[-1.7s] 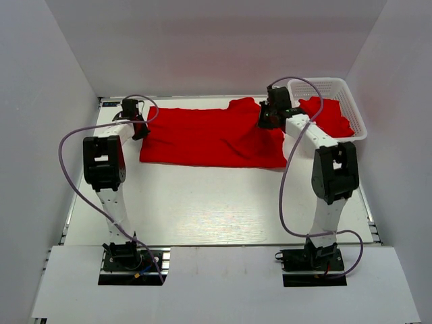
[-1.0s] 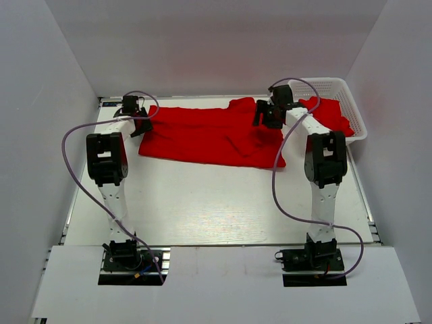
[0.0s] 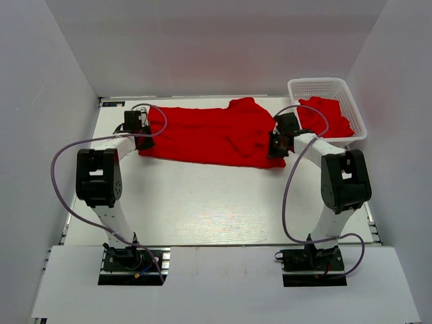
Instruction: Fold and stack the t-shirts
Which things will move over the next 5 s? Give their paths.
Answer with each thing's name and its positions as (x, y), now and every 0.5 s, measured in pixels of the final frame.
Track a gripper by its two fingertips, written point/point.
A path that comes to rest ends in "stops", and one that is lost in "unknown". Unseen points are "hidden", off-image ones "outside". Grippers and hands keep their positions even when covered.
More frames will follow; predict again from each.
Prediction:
red t-shirt: (215, 135) (214, 137) (212, 153) (214, 168) stops
robot's left gripper: (152, 145)/(152, 145) (152, 151)/(152, 151) (149, 179)/(149, 179) (146, 201)/(146, 201) (137, 130)/(144, 127) (152, 135)/(160, 134) (150, 130)/(159, 129) (154, 130)/(154, 130) (152, 132)/(152, 132) (147, 135)/(147, 135) (147, 135)/(147, 135)
robot's right gripper: (268, 157)/(268, 157) (269, 161)/(269, 161) (271, 177)/(271, 177) (270, 200)/(270, 200) (264, 150)/(277, 151) (259, 146)/(275, 147) (265, 144)/(283, 145) (266, 149)/(284, 151) (266, 151)/(280, 152) (264, 146)/(276, 147) (262, 140)/(275, 140)

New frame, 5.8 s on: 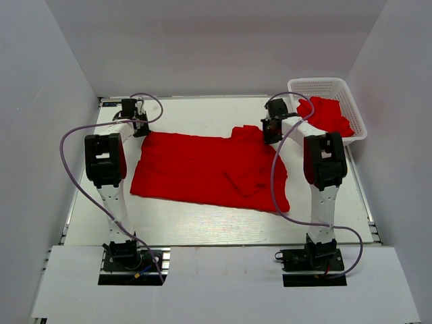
red t-shirt: (212, 170) (212, 169) (214, 170) (215, 174) (216, 177) (217, 181) stops
robot's left gripper: (148, 134)/(148, 134) (150, 132)/(150, 132) (142, 119)/(142, 119) (139, 146)/(139, 146) (137, 160)/(137, 160) (137, 174)/(137, 174) (125, 157)/(140, 152) (133, 143)/(149, 140) (135, 148)/(151, 145) (137, 149)/(152, 146) (139, 149)/(154, 147)
robot's right gripper: (266, 144)/(266, 144) (265, 138)/(265, 138) (271, 132)/(271, 132) (277, 154)/(277, 154) (276, 175)/(276, 175) (276, 185)/(276, 185) (268, 161)/(288, 162) (262, 157)/(280, 157) (264, 161)/(269, 161) (270, 154)/(270, 154) (269, 194)/(269, 194)

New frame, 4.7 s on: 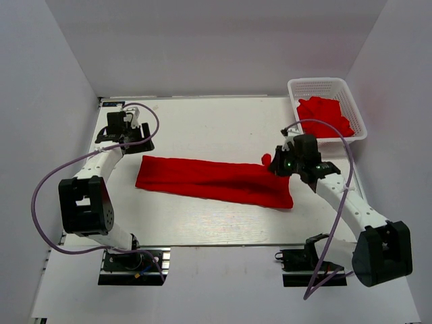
red t-shirt: (216, 181) (215, 182) (215, 182) (215, 182) (215, 180) (210, 174) (200, 178) (204, 178) (204, 178) (204, 178) (210, 175)
robot's left gripper: (138, 149)/(153, 147) (139, 149)/(154, 147) (147, 152)/(156, 152) (169, 157)/(169, 157) (165, 176)/(165, 176) (166, 179)/(166, 179) (177, 211)/(177, 211) (200, 183)/(200, 183) (186, 192)/(186, 192) (179, 212)/(179, 212) (198, 215)/(198, 215)
robot's right gripper: (269, 168)/(269, 168) (263, 195)/(274, 195) (273, 170)/(280, 171) (270, 181)/(270, 181) (267, 187)/(267, 187) (255, 168)/(255, 168) (239, 140)/(239, 140) (238, 124)/(238, 124) (233, 130)/(233, 130) (230, 139)/(230, 139) (223, 135)/(223, 135)

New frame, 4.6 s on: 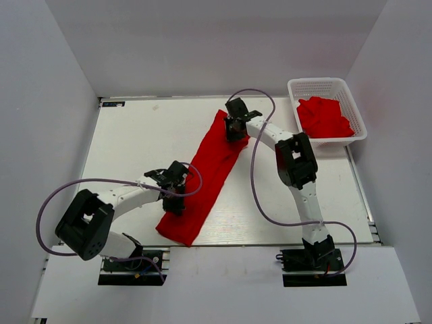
red t-shirt: (204, 178) (212, 175) (215, 176) (215, 176) (215, 176) (215, 176) (215, 176) (215, 176) (215, 176) (215, 172) (215, 157)
robot's left gripper: (182, 214)/(182, 214) (206, 216)/(206, 216) (206, 212)/(213, 213) (195, 167)/(215, 171) (179, 214)/(197, 213) (183, 230)/(198, 228) (187, 232)/(198, 230) (191, 231)/(199, 229) (197, 233)/(197, 233) (197, 229)/(197, 229) (204, 192)/(204, 192)
robot's right gripper: (229, 141)/(229, 141) (221, 133)/(221, 133) (217, 132)/(222, 131) (231, 103)/(251, 99) (240, 194)/(257, 193) (229, 225)/(242, 225) (218, 234)/(229, 234) (222, 237)/(232, 238) (226, 240)/(226, 240) (230, 235)/(230, 235) (224, 197)/(224, 197)

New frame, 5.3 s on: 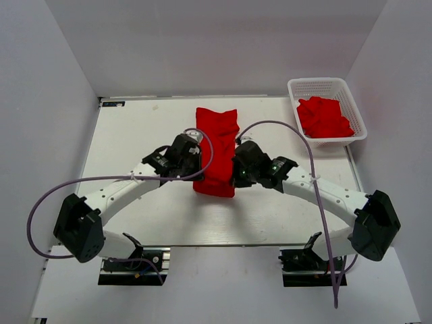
red t-shirt: (216, 153) (216, 148) (216, 146) (215, 145) (215, 144) (215, 144) (214, 143) (213, 142) (212, 146) (206, 171) (206, 173)
robot's left gripper: (203, 177)/(203, 177) (201, 150)/(201, 150) (200, 150)/(200, 150) (196, 142)/(205, 141) (196, 131)/(198, 131) (199, 150)/(199, 150) (206, 158)/(206, 158) (212, 168)/(212, 168) (210, 171)/(210, 171) (203, 201)/(203, 201) (187, 190)/(196, 190)
robot's right gripper: (230, 182)/(230, 182) (232, 155)/(232, 155) (230, 151)/(230, 151) (227, 146)/(232, 146) (230, 129)/(231, 129) (225, 156)/(225, 156) (222, 154)/(222, 154) (221, 137)/(221, 137) (229, 136)/(230, 136) (234, 157)/(243, 156) (228, 198)/(241, 196)

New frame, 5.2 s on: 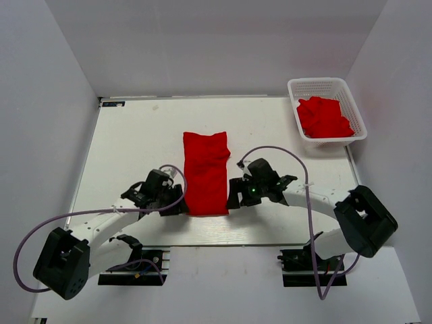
red t-shirt: (206, 173) (206, 173) (206, 173) (207, 173) (209, 171) (210, 163) (210, 156) (210, 151) stops
robot's left gripper: (180, 212)/(189, 211) (184, 211)/(193, 210) (192, 208)/(192, 208) (191, 210)/(191, 210) (190, 185)/(190, 185) (196, 155)/(196, 155) (194, 145)/(194, 145) (188, 133)/(201, 131) (197, 125)/(197, 125) (206, 160)/(206, 160) (205, 163)/(205, 163)
robot's right gripper: (226, 207)/(239, 204) (218, 208)/(228, 206) (218, 210)/(226, 209) (224, 213)/(224, 213) (223, 195)/(223, 195) (231, 160)/(231, 160) (224, 144)/(224, 144) (224, 134)/(234, 133) (225, 125)/(225, 125) (213, 139)/(213, 139) (214, 136)/(214, 136)

